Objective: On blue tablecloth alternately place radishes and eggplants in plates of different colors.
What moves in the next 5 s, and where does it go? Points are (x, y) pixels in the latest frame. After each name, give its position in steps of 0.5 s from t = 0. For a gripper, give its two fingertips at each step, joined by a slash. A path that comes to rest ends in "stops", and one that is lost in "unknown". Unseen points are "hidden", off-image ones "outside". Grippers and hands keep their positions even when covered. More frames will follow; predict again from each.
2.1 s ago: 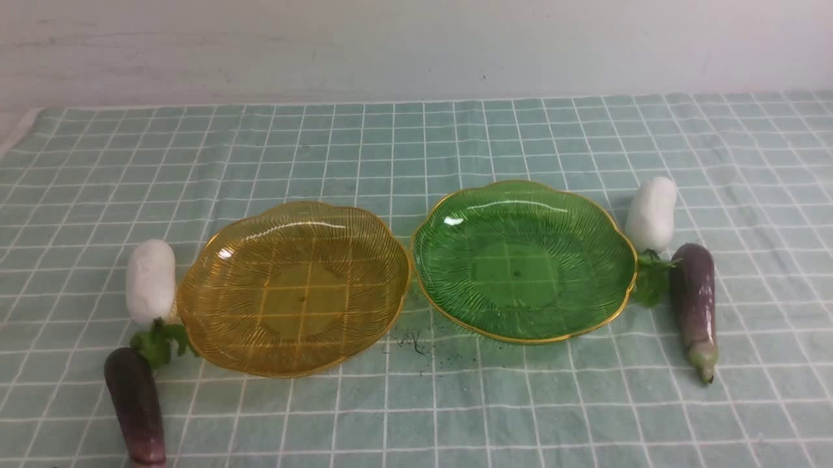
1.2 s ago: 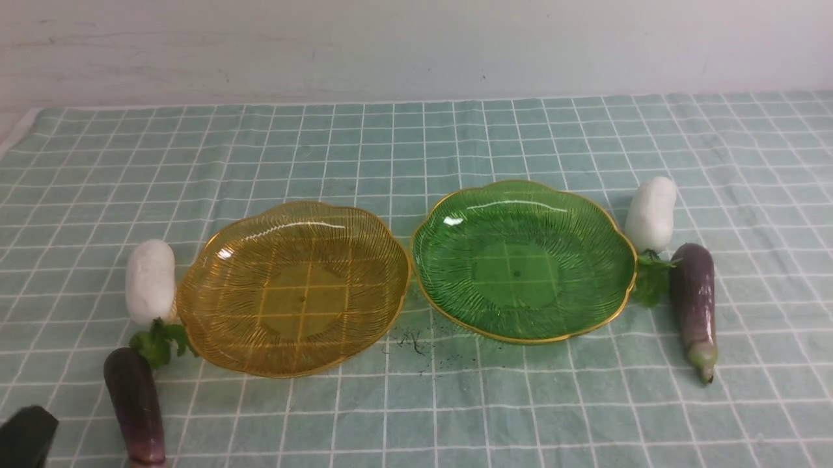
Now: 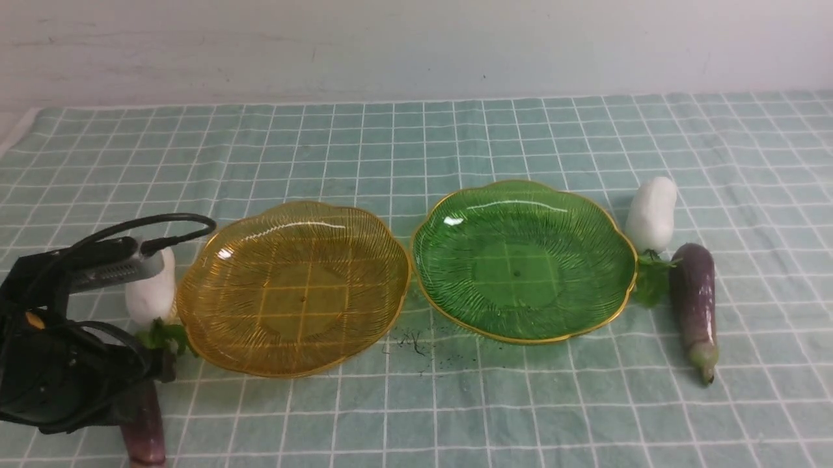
purple eggplant with pale stem: (135, 408) (135, 408) (135, 408) (158, 243) (267, 244) (309, 291) (328, 294) (333, 293) (337, 288) (348, 302) (348, 302)
purple eggplant with green stem: (695, 308) (695, 308) (695, 308) (695, 308) (695, 308) (683, 251) (518, 219) (299, 240) (241, 293) stops
robot's left gripper: (132, 410)/(132, 410) (107, 433)/(123, 429) (121, 464)/(158, 454) (159, 292)/(188, 288) (262, 280)/(286, 279) (247, 277)/(294, 277) (137, 202)/(137, 202) (141, 250)/(141, 250) (116, 252)/(116, 252) (95, 257)/(123, 248) (117, 300)/(168, 280)
robot's right gripper: outside (783, 299)/(783, 299) (776, 289)/(776, 289) (803, 292)/(807, 293) (693, 305)/(739, 312) (700, 307)/(727, 311) (461, 223)/(486, 221) (287, 260)/(312, 259) (280, 245)/(324, 245) (457, 79)/(457, 79) (570, 83)/(570, 83)

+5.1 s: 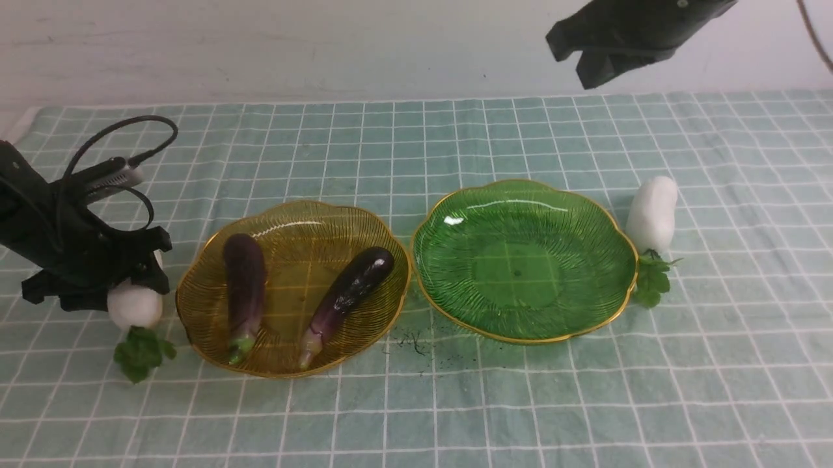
white radish with green leaves: (138, 303) (259, 171) (485, 233) (518, 266) (521, 266) (510, 264) stops
white radish with green leaves: (652, 230) (652, 230) (652, 230) (688, 180) (645, 161) (587, 199) (565, 248) (564, 259) stops
robot's left gripper: (124, 300)/(163, 285) (278, 134)/(315, 123) (477, 232)/(513, 230) (458, 223)/(501, 221) (311, 99)/(311, 99) (230, 182)/(230, 182) (189, 231)/(189, 231) (200, 200)/(200, 200) (198, 214)/(198, 214) (51, 279)/(51, 279) (8, 291)/(8, 291)
robot's right gripper: (586, 79)/(586, 79) (756, 72)/(757, 73) (642, 181)/(689, 192) (649, 215)/(686, 222) (565, 110)/(604, 117) (553, 222)/(596, 227) (582, 128)/(628, 133) outside outside outside outside

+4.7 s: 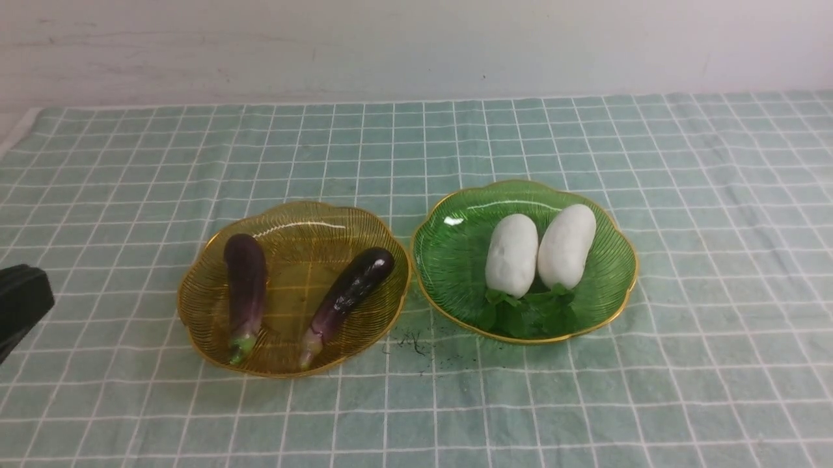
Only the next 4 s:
robot's left gripper: (7, 288)/(7, 288) (18, 313)/(18, 313) outside outside stops

